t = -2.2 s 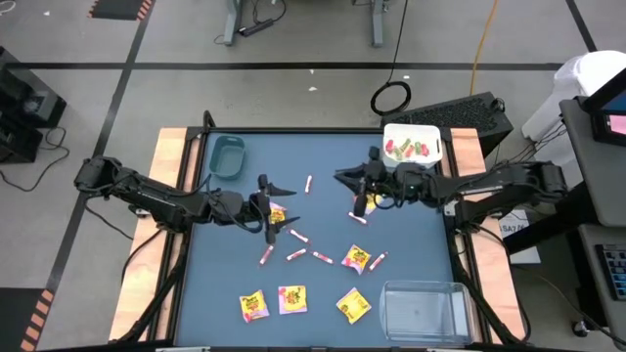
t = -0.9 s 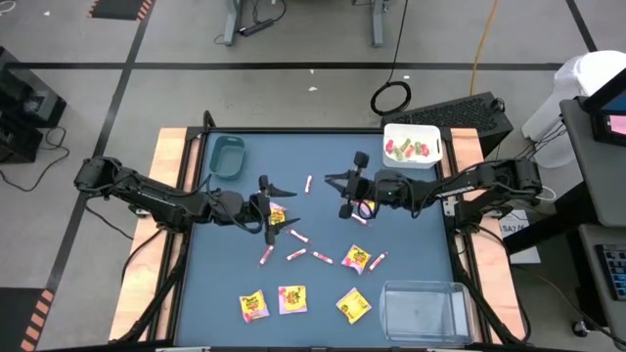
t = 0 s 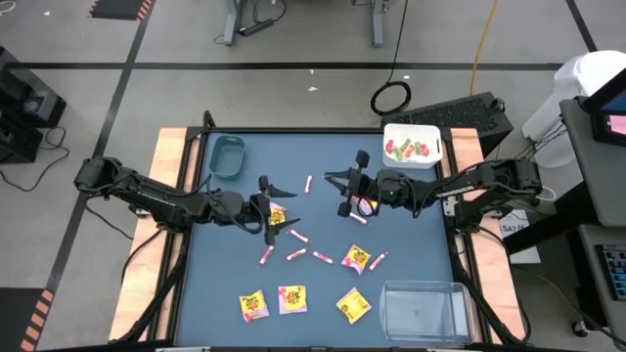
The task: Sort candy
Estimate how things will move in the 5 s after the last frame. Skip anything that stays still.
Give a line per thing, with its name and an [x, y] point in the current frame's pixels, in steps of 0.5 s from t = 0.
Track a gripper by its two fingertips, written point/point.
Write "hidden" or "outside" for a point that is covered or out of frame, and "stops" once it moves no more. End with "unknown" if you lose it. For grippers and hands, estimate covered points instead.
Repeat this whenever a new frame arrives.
teal gummy candy: [328, 185] [328, 185] [328, 185] [328, 185] hidden hidden hidden hidden hidden [425, 156] [425, 156]
robot's left gripper: [297, 196]/[300, 219] [297, 196]/[300, 219] [297, 196]/[300, 220] [297, 196]/[300, 220] [296, 197]/[299, 220] [296, 196]/[299, 219] [296, 195]/[299, 218] [295, 197]/[298, 219] [288, 184]/[295, 205] [277, 197]/[283, 216] [270, 196]/[274, 213]
robot's right gripper: [324, 176]/[325, 174] [324, 176]/[325, 174] [324, 177]/[325, 175] [324, 177]/[325, 176] [335, 171]/[337, 169] [386, 137]/[389, 136] [409, 137]/[411, 136] [405, 140]/[414, 137] [372, 168]/[380, 159] [355, 212]/[358, 199] [343, 235]/[344, 222]

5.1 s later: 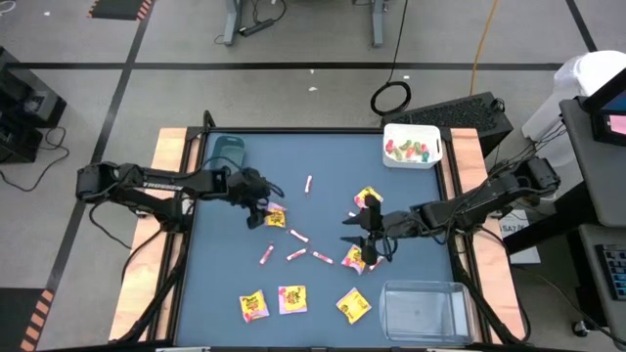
yellow and pink candy packet: [276, 214] [274, 213] [277, 211] [281, 202] [281, 181] [280, 170] [280, 172] [280, 173] [276, 173] [253, 163] hidden
robot's left gripper: [268, 196]/[271, 214] [270, 203]/[271, 216] [275, 206]/[275, 212] [279, 203]/[279, 203] [276, 176]/[276, 177] [274, 171]/[275, 171] [275, 173]/[275, 173] [275, 174]/[275, 174] [275, 172]/[275, 173] [243, 163]/[244, 163] [223, 147]/[223, 147]
robot's right gripper: [341, 238]/[343, 224] [338, 249]/[339, 235] [338, 249]/[338, 234] [336, 240]/[337, 225] [333, 230]/[334, 215] stops

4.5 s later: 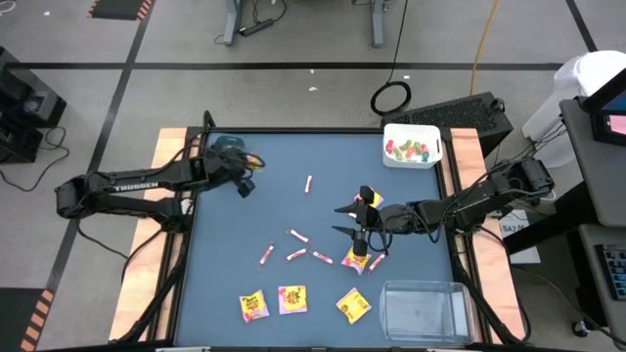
yellow and pink candy packet: [253, 163] hidden hidden [231, 160] hidden hidden [229, 159] stops
robot's left gripper: [245, 163]/[246, 164] [223, 147]/[224, 147] [226, 150]/[227, 150] [225, 147]/[235, 149] [255, 152]/[263, 159] [270, 162]/[277, 172] [272, 169]/[279, 178] stops
robot's right gripper: [332, 226]/[335, 211] [332, 226]/[335, 211] [332, 226]/[335, 211] [338, 221]/[342, 208] [357, 202]/[365, 192] [363, 200]/[374, 193] [369, 208]/[380, 199] [373, 208]/[379, 204] [370, 208]/[380, 200] [369, 209]/[373, 206] [370, 204]/[371, 203]

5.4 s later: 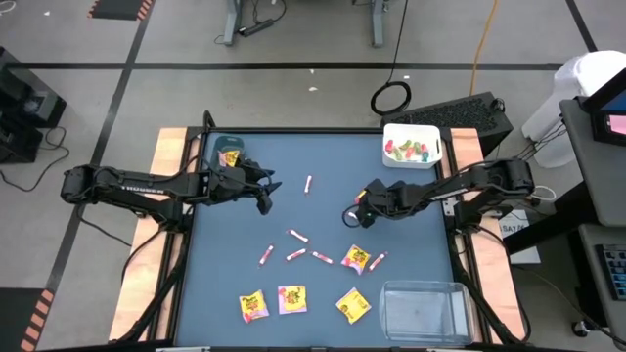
yellow and pink candy packet: [367, 200] hidden hidden hidden [328, 192] [328, 189] [328, 189] [319, 176] [309, 166] [305, 163] [305, 162]
robot's left gripper: [275, 172]/[281, 183] [275, 173]/[281, 183] [276, 173]/[282, 183] [303, 187]/[307, 199] [316, 183]/[322, 204] [324, 184]/[328, 195] [326, 189]/[326, 190] [317, 177]/[317, 178] [299, 165]/[299, 166] stops
robot's right gripper: [367, 206]/[380, 197] [368, 210]/[372, 207] [362, 209]/[362, 209] [342, 204]/[342, 204] [332, 194]/[332, 194] [331, 192]/[331, 192] [331, 193]/[332, 192] [336, 203]/[341, 192] [343, 214]/[348, 202] [342, 211]/[345, 197] [341, 210]/[344, 196]

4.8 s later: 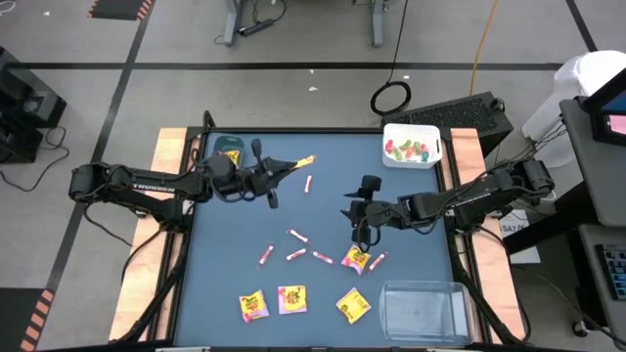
yellow and pink candy packet: [304, 162] [305, 161] [295, 158] [284, 155] [266, 151] hidden [230, 162] stops
robot's left gripper: [298, 165]/[298, 166] [298, 165]/[298, 167] [298, 173]/[298, 174] [295, 170]/[296, 171] [264, 149]/[265, 150] [228, 145]/[229, 145] [226, 147]/[231, 148] [241, 146]/[255, 154] [275, 167]/[285, 181] [286, 194]/[292, 212] [294, 210]/[299, 228]
robot's right gripper: [341, 210]/[344, 196] [341, 210]/[343, 196] [339, 209]/[343, 195] [339, 209]/[342, 195] [339, 209]/[342, 195] [339, 209]/[342, 195] [339, 209]/[342, 195] [342, 222]/[345, 209] [351, 258]/[354, 239] [351, 271]/[354, 250] [352, 270]/[356, 253]

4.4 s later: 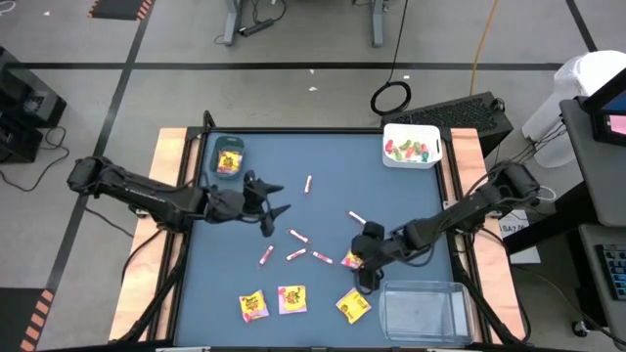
yellow and pink candy packet: [356, 259] hidden hidden hidden [338, 236] [339, 207] [341, 195] stops
robot's left gripper: [284, 189]/[291, 206] [293, 208]/[298, 226] [295, 212]/[299, 230] [299, 216]/[302, 234] [301, 214]/[303, 234] [303, 206]/[306, 226] [303, 186]/[308, 205] stops
robot's right gripper: [351, 271]/[354, 250] [351, 271]/[355, 252] [354, 265]/[356, 258] [338, 268]/[338, 263] [337, 239]/[337, 234] [337, 206]/[338, 201] [339, 193]/[340, 189] stops

